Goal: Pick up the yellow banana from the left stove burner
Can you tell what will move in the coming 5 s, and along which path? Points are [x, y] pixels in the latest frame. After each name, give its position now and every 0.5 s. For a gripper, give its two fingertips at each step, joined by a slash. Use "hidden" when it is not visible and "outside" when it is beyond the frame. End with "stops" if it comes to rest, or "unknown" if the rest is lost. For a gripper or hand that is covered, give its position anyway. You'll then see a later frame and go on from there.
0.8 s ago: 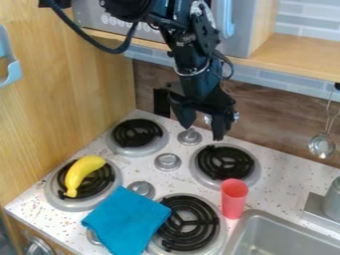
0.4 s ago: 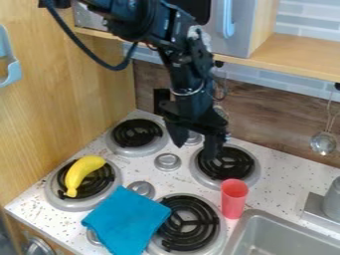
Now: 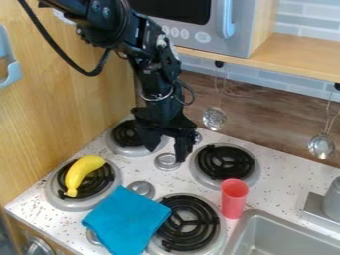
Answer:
yellow banana: [82, 172] [82, 172] [82, 172] [82, 172] [82, 172] [81, 172] [75, 173] [86, 164] [119, 156] [149, 159] [168, 162]
black robot gripper: [151, 151]/[180, 162] [134, 155]/[163, 166] [114, 157]/[143, 167] [88, 156]/[118, 166] [63, 156]/[92, 164] [57, 166]/[86, 172] [60, 174]/[84, 178] [75, 168]/[96, 171] [108, 160]/[129, 164] [138, 162]/[159, 167] [156, 163]/[177, 168]

